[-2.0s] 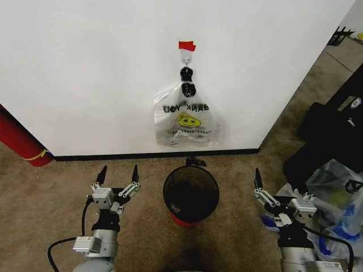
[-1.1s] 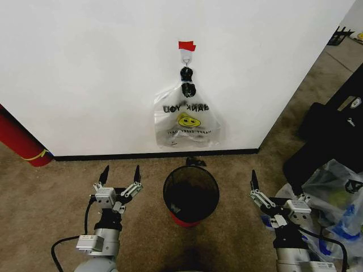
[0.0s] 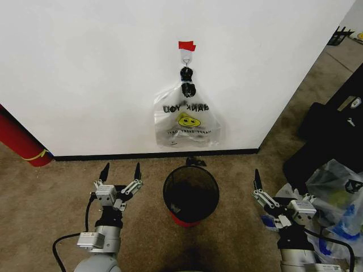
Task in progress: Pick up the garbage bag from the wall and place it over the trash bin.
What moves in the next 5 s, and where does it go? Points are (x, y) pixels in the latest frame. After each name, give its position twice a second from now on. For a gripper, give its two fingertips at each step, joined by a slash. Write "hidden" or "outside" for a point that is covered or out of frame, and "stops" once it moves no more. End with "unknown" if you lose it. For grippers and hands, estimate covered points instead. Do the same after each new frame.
robot's left gripper: (109, 164)/(137, 164) (111, 163)/(139, 163) (112, 164)/(139, 164) (111, 165)/(139, 165) (112, 167)/(140, 167) (101, 163)/(130, 163) (87, 165)/(119, 163) (85, 164)/(116, 162) (84, 164)/(116, 162) (83, 164)/(116, 162) (88, 164)/(120, 163)
robot's right gripper: (292, 174)/(259, 172) (291, 174)/(258, 172) (292, 174)/(259, 172) (292, 174)/(259, 172) (281, 165)/(256, 162) (244, 135)/(227, 135) (203, 111)/(191, 105) (187, 97)/(176, 89) (188, 89)/(182, 85) (188, 86)/(188, 86) (191, 93)/(191, 93)

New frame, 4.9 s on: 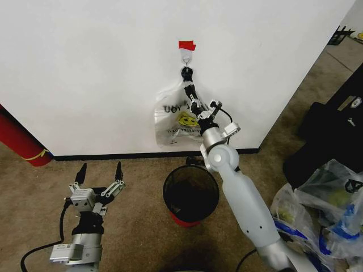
clear plastic bag with blue handles: (188, 116) (187, 114) (192, 113) (199, 114) (204, 121) (208, 128) (212, 133) (215, 136) (215, 135) (210, 130) (208, 128)
robot's left gripper: (87, 164)/(119, 163) (88, 163)/(120, 162) (92, 162)/(122, 161) (98, 162)/(127, 161) (99, 162)/(128, 161) (99, 161)/(128, 161) (101, 161)/(130, 161) (103, 162)/(131, 162) (108, 162)/(136, 163) (119, 155)/(148, 158) (166, 142)/(193, 152)
robot's right gripper: (190, 91)/(190, 91) (195, 111)/(195, 111) (201, 127)/(201, 127) (210, 144)/(210, 144) (223, 161)/(222, 161) (227, 174)/(227, 174) (230, 194)/(230, 194) (234, 201)/(233, 201) (235, 205)/(235, 205) (233, 174)/(233, 174) (231, 163)/(231, 163)

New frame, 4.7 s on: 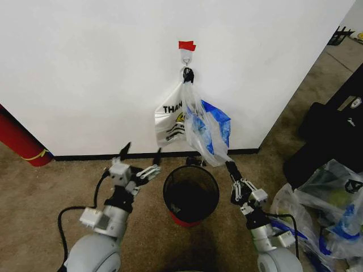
clear plastic bag with blue handles: (207, 128) (208, 128) (210, 128) (211, 128) (211, 128) (211, 128) (209, 127) (204, 124) (195, 122) (178, 121) (182, 123)
robot's left gripper: (134, 143)/(162, 148) (183, 133)/(210, 146) (202, 129)/(225, 141) (214, 125)/(234, 138) (204, 130)/(216, 140) (205, 137)/(208, 140) (203, 125)/(203, 125) (193, 125)/(193, 125) (177, 118)/(177, 118) (173, 120)/(173, 120) (171, 119)/(172, 119)
robot's right gripper: (231, 166)/(230, 166) (230, 164)/(230, 164) (234, 163)/(234, 163) (236, 165)/(236, 165) (240, 165)/(240, 165) (240, 163)/(240, 163) (244, 161)/(244, 161) (242, 163)/(242, 163) (262, 156)/(254, 159) (255, 144)/(240, 150) (225, 136)/(208, 145)

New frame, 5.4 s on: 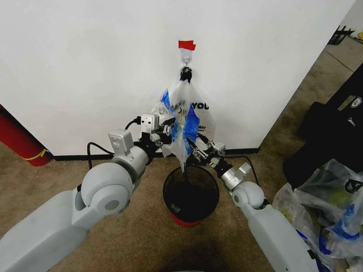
clear plastic bag with blue handles: (180, 123) (181, 124) (192, 126) (193, 135) (193, 137) (195, 142) (197, 141) (197, 141) (197, 140) (199, 141) (194, 149)
robot's left gripper: (173, 119)/(173, 119) (173, 119)/(173, 119) (169, 122)/(169, 122) (156, 143)/(156, 143) (150, 155)/(150, 155) (157, 150)/(159, 150) (161, 145)/(176, 148) (149, 144)/(169, 147) (156, 143)/(163, 144) (160, 143)/(160, 143) (150, 153)/(150, 153)
robot's right gripper: (203, 136)/(193, 141) (192, 136)/(192, 136) (213, 133)/(213, 133) (227, 153)/(227, 153) (228, 169)/(228, 169) (231, 166)/(231, 166) (235, 162)/(235, 163) (236, 161)/(236, 161) (236, 159)/(236, 160) (239, 160)/(239, 160) (242, 175)/(242, 175)

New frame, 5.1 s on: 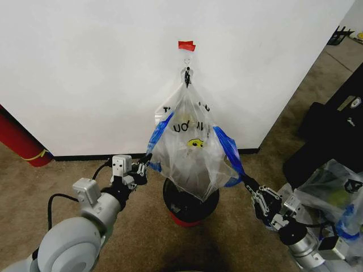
clear plastic bag with blue handles: (193, 150) (193, 165) (194, 166) (193, 171) (192, 177) (192, 182) (192, 186) (192, 191) (192, 194) (192, 196) (191, 197)
robot's left gripper: (150, 155)/(150, 155) (144, 151)/(144, 151) (148, 145)/(148, 145) (159, 151)/(159, 151) (156, 164)/(156, 164) (157, 180)/(157, 180) (152, 198)/(152, 198) (150, 209)/(150, 209) (150, 212)/(150, 212) (147, 212)/(147, 212) (149, 217)/(149, 217)
robot's right gripper: (243, 176)/(243, 176) (247, 175)/(247, 175) (247, 164)/(247, 164) (232, 165)/(232, 165) (226, 174)/(226, 174) (235, 187)/(235, 187) (238, 202)/(238, 202) (234, 206)/(234, 206) (232, 208)/(232, 208) (236, 203)/(236, 203) (230, 201)/(230, 201)

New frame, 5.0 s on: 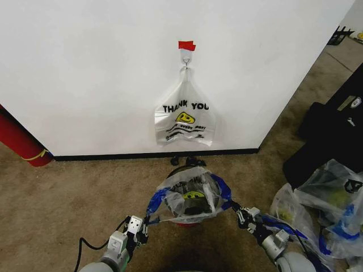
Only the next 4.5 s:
robot's left gripper: (149, 217)/(149, 217) (153, 223)/(153, 223) (147, 225)/(147, 225) (150, 213)/(153, 214) (138, 205)/(154, 209) (137, 185)/(161, 189) (156, 167)/(177, 176) (159, 155)/(176, 162) (163, 160)/(178, 166) (168, 169)/(178, 174)
robot's right gripper: (230, 201)/(230, 201) (230, 206)/(230, 206) (235, 199)/(235, 199) (238, 192)/(238, 192) (253, 192)/(247, 194) (260, 192)/(245, 200) (280, 179)/(257, 185) (299, 182)/(268, 183) (298, 175)/(267, 177) (303, 172)/(272, 172)

